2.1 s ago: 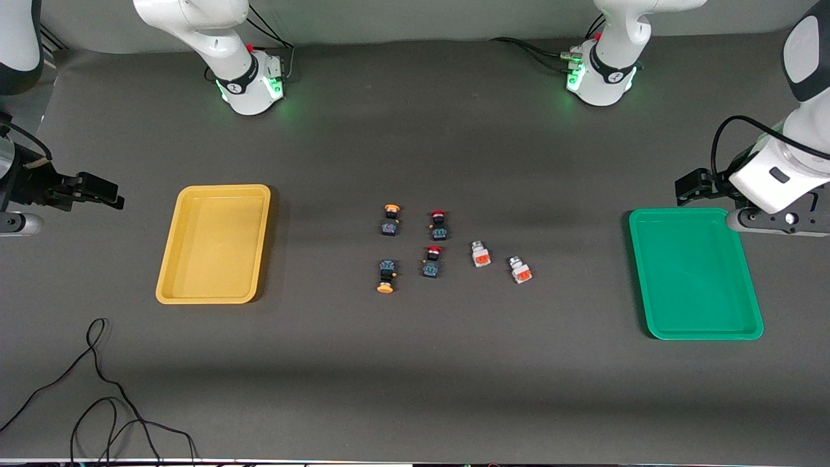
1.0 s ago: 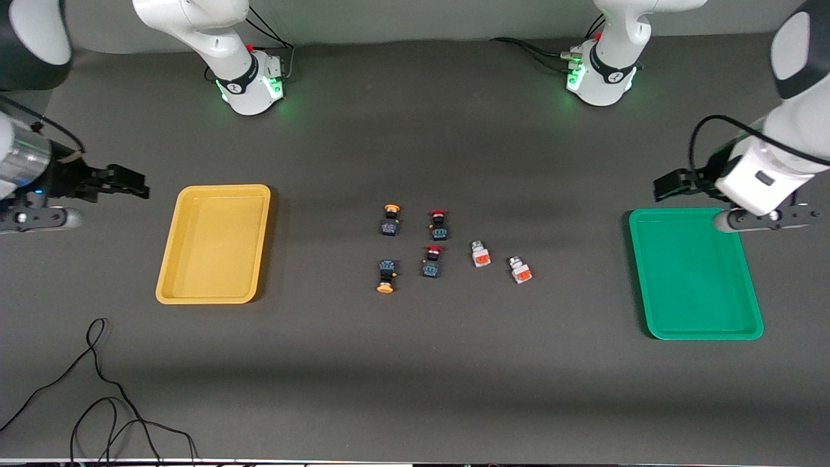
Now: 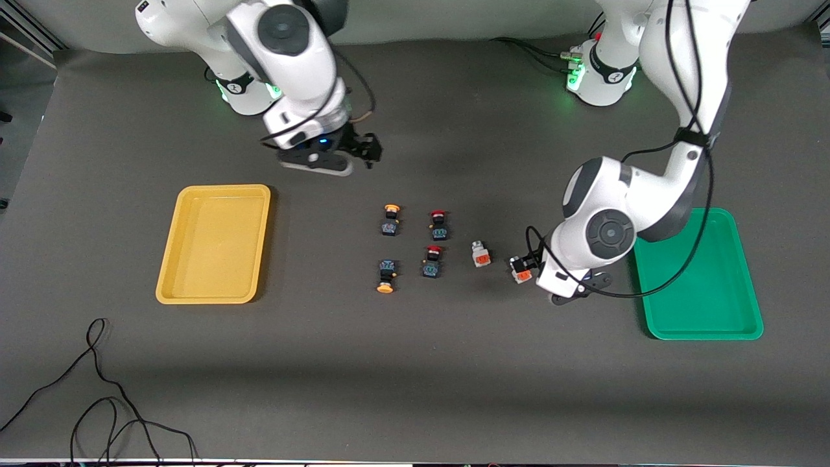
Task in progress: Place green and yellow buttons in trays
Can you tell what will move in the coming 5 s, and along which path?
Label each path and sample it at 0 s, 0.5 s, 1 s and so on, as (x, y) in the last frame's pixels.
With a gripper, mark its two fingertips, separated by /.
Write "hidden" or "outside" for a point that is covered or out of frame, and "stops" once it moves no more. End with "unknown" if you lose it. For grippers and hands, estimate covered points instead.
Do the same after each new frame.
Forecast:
yellow-capped black button: (390, 219) (390, 219) hidden hidden (388, 222) (363, 211) (231, 226) (168, 240) (170, 247) (185, 254) (192, 257)
white and orange button: (520, 270) hidden hidden (521, 269) (553, 244) (647, 229) (747, 233) (740, 252) (725, 260) (716, 263) (712, 265)
robot's left gripper: (523, 264)/(557, 250) (505, 273)/(536, 260) (511, 277)/(534, 267) (518, 278)/(532, 272) (542, 254)/(558, 248) (638, 236)/(658, 232) (745, 234)/(765, 234) (727, 258)/(745, 259) (710, 264)/(726, 265) (707, 264)/(724, 265) (708, 260)/(745, 262)
robot's right gripper: (327, 159)/(367, 166) (358, 175)/(395, 182) (367, 213)/(399, 219) (371, 223)/(398, 228) (377, 231)/(391, 233) (350, 219)/(367, 221) (220, 240)/(238, 238) (151, 252)/(167, 248) (178, 260)/(192, 257) (169, 266)/(199, 260) (151, 272)/(187, 264)

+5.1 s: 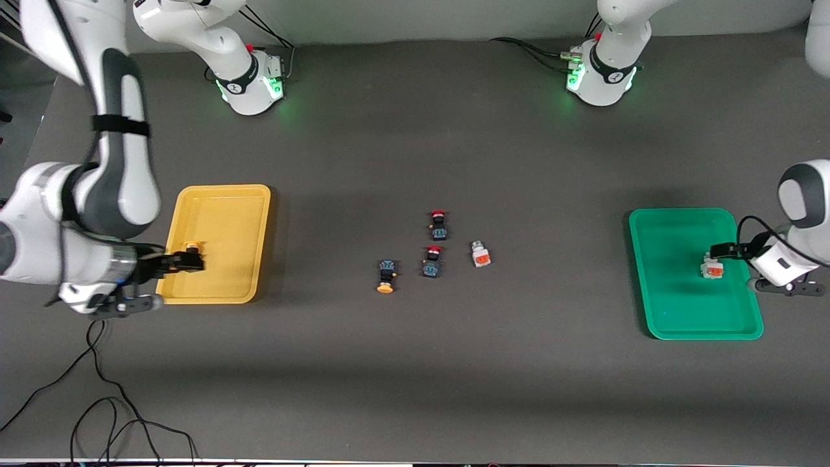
yellow-capped black button: (386, 276) (386, 276) (386, 276) (386, 276) (386, 276) (377, 271) (332, 262) (259, 252) (219, 244) (234, 245) (237, 246)
white and orange button: (480, 254) (480, 254) (480, 254) (480, 254) (480, 254) (480, 254) (480, 254) (482, 253) (490, 252) (562, 234) (665, 224)
robot's left gripper: (713, 256)/(751, 258) (729, 227)/(773, 228) (630, 231)/(672, 223) (520, 249)/(557, 236) (482, 259)/(516, 247) (469, 258)/(501, 249) (470, 258)/(501, 249) (476, 258)/(491, 253) (482, 259)/(496, 254) (544, 238)/(562, 234) (663, 229)/(683, 228)
robot's right gripper: (162, 273)/(199, 266) (276, 263)/(315, 262) (349, 260)/(385, 266) (359, 277)/(393, 283) (371, 280)/(394, 283) (374, 281)/(386, 283) (335, 260)/(349, 260) (220, 258)/(233, 255) (215, 252)/(226, 248) (224, 254)/(242, 248) (200, 256)/(232, 246)

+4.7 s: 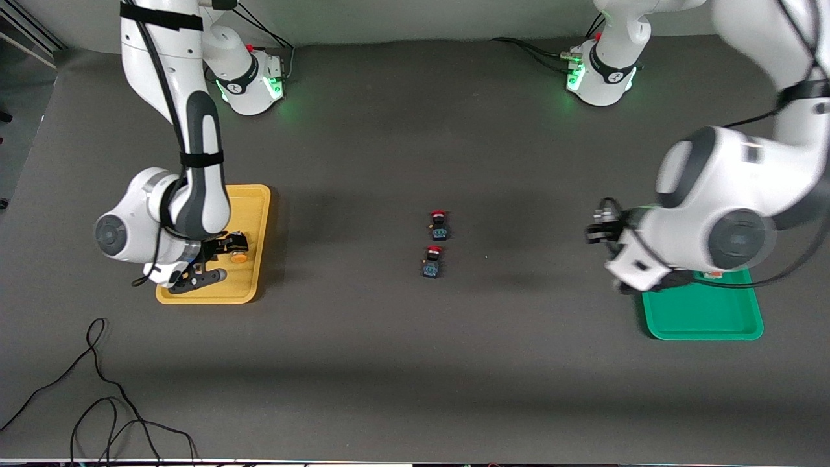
white and orange button: (604, 223) (703, 227) (688, 245) (674, 263) stops
robot's left gripper: (595, 230)/(614, 226) (693, 232)/(713, 231) (682, 257)/(699, 258) (665, 267)/(681, 268) (661, 266)/(677, 267) (661, 266)/(692, 268) (696, 238)/(740, 238) (734, 195)/(789, 195) (735, 183)/(793, 185) (714, 179)/(771, 182) (695, 184)/(752, 187)
robot's right gripper: (216, 256)/(244, 248) (187, 251)/(222, 240) (163, 234)/(206, 222) (141, 223)/(189, 212) (120, 214)/(167, 205) (94, 196)/(141, 187) (77, 189)/(124, 184) stops

